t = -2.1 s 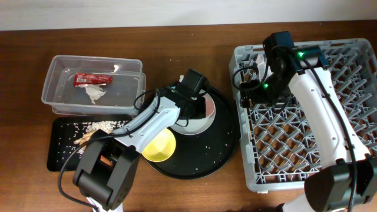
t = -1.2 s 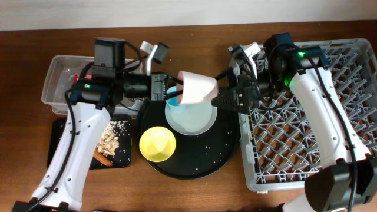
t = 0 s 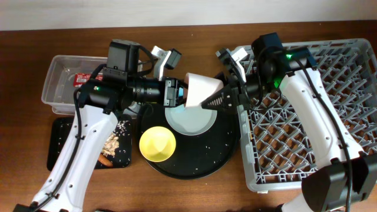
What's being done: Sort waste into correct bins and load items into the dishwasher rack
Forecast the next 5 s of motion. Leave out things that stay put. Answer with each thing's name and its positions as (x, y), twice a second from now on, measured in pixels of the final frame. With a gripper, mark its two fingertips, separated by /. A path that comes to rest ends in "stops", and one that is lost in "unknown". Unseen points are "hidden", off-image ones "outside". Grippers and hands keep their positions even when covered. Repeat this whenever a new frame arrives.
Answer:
pink cup: (203, 90) (210, 86) (238, 100) (266, 114) (267, 115) (260, 118) stops
light blue cup: (176, 99) (176, 99) (176, 99) (176, 99) (176, 99) (176, 99) (176, 99) (180, 100) (198, 78) (195, 85) (194, 86)
robot's left gripper: (194, 93)/(199, 94) (164, 86)/(176, 86) (155, 95)/(166, 93) (154, 96)/(166, 94) (154, 96)/(166, 94) (154, 96)/(166, 94) (166, 92)/(178, 92) (170, 101)/(171, 100) (186, 77)/(186, 77) (188, 80)/(188, 80) (187, 81)/(187, 81)
robot's right gripper: (201, 105)/(198, 94) (207, 99)/(208, 90) (273, 106)/(288, 108) (260, 118)/(275, 119) (261, 119)/(276, 120) (257, 116)/(280, 119) (256, 115)/(280, 118) (256, 115)/(280, 118) (252, 89)/(270, 87) (207, 106)/(209, 89) (198, 105)/(198, 90)

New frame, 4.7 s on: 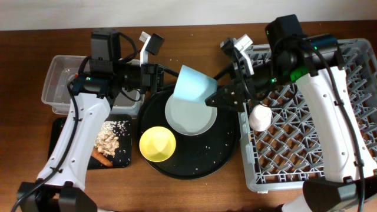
light blue cup: (195, 86) (193, 86) (194, 85) (217, 81) (237, 80) (245, 85) (253, 89) (257, 91) stops
robot's left gripper: (188, 80)/(188, 80) (187, 81)/(187, 81) (195, 89)/(194, 89) (175, 84)/(183, 83) (154, 94)/(164, 92) (154, 94)/(164, 92) (154, 94)/(164, 92) (135, 111)/(142, 110) (80, 128)/(88, 122) (60, 143)/(83, 118) (132, 111)/(155, 105)
robot's right gripper: (205, 104)/(206, 88) (198, 102)/(198, 89) (197, 99)/(197, 86) (207, 93)/(213, 83) (250, 81)/(265, 77) (252, 85)/(267, 82) (248, 87)/(270, 83) (242, 91)/(269, 89) (172, 124)/(183, 116) (143, 159)/(151, 149) (220, 92)/(233, 91)

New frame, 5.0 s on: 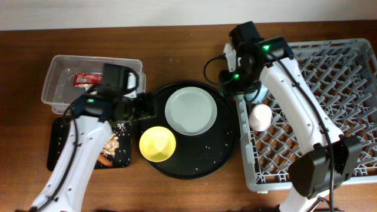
gray plate: (191, 111) (191, 111) (191, 111) (191, 111) (191, 109) (225, 84) (284, 56) (299, 73) (305, 82) stops
robot's left gripper: (132, 111)/(155, 105) (130, 112)/(159, 107) (130, 112)/(159, 107) (130, 112)/(159, 107) (130, 112)/(159, 107) (130, 112)/(159, 107) (130, 112)/(159, 107) (130, 112)/(159, 107) (130, 112)/(159, 107) (130, 112)/(159, 107) (109, 110)/(139, 102)
robot's right gripper: (220, 92)/(233, 91) (214, 101)/(225, 100) (206, 104)/(217, 100) (206, 107)/(218, 103) (213, 104)/(213, 104) (225, 77)/(225, 77) (356, 54)/(356, 54) (333, 69)/(333, 68) (321, 72)/(338, 69) (244, 86)/(265, 80) (182, 139)/(196, 126)

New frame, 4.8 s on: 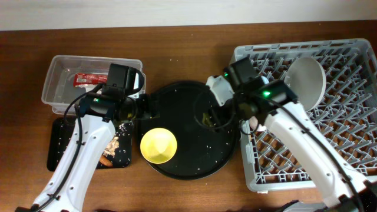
yellow bowl: (158, 145) hidden hidden (158, 145) hidden hidden hidden (276, 130) (281, 137) (288, 141) (288, 141)
robot's left gripper: (130, 111)/(159, 106) (84, 104)/(117, 99) stops
robot's right gripper: (203, 122)/(220, 112) (139, 160)/(149, 142) (148, 163)/(153, 153) (152, 164)/(156, 157) (154, 158)/(154, 158) (226, 122)/(226, 122) (282, 126)/(282, 126) (278, 125)/(278, 125) (296, 127)/(296, 127) (328, 110)/(335, 119) (258, 97)/(290, 95)

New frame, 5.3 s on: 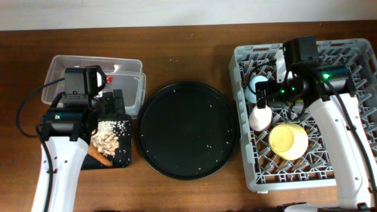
robot's left gripper: (83, 104)/(117, 99) (83, 104)/(117, 99) (83, 104)/(117, 99) (83, 103)/(117, 99) (83, 103)/(117, 99) (83, 103)/(117, 99) (79, 137)/(114, 131) (101, 131)/(132, 130) (100, 134)/(132, 134) stops
robot's right gripper: (258, 97)/(291, 95) (259, 97)/(292, 94) (287, 124)/(327, 123) (266, 124)/(298, 122) (266, 129)/(298, 128) stops

